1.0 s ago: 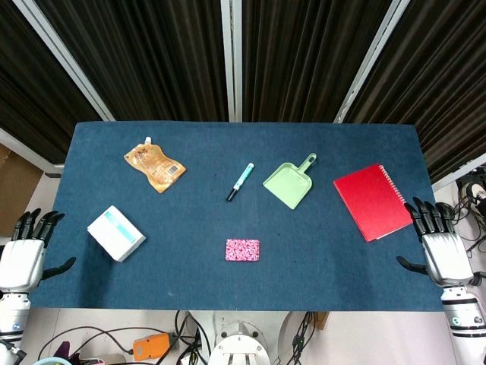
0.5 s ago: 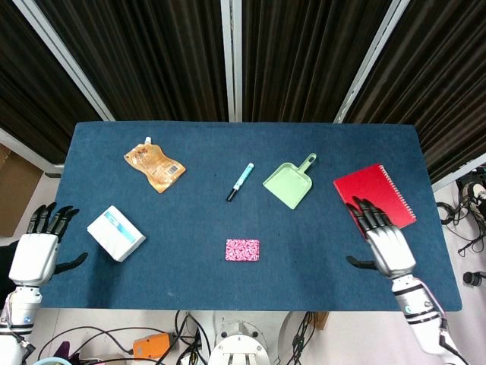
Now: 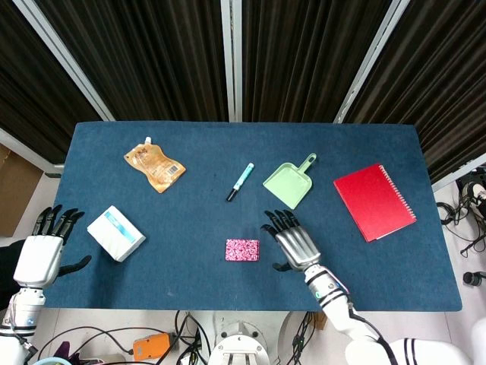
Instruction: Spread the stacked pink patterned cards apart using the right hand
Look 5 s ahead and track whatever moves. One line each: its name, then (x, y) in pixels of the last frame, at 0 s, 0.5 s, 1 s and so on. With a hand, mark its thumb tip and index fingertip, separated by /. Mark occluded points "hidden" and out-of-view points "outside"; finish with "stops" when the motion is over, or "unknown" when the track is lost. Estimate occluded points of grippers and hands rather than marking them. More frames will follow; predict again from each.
pink patterned card: (242, 249) (242, 249) (242, 249) (244, 248) (253, 240) (276, 228) (282, 227) stops
right robot hand: (273, 265)/(261, 227) (248, 265)/(238, 232) (245, 264)/(238, 235) (246, 261)/(240, 233) (256, 253)/(249, 225) (278, 241)/(273, 212) (284, 239)/(278, 212) (277, 249)/(267, 214) (250, 266)/(240, 236) (246, 262)/(238, 234) (246, 262)/(238, 234)

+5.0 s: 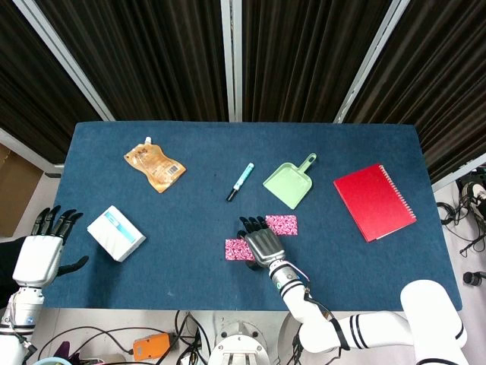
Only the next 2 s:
pink patterned card: (241, 249) (241, 249) (247, 248) (275, 247) (294, 253)
right robot hand: (246, 262)/(238, 234) (245, 262)/(238, 234) (252, 261)/(243, 233) (280, 260)/(272, 232) (299, 266)/(290, 238)

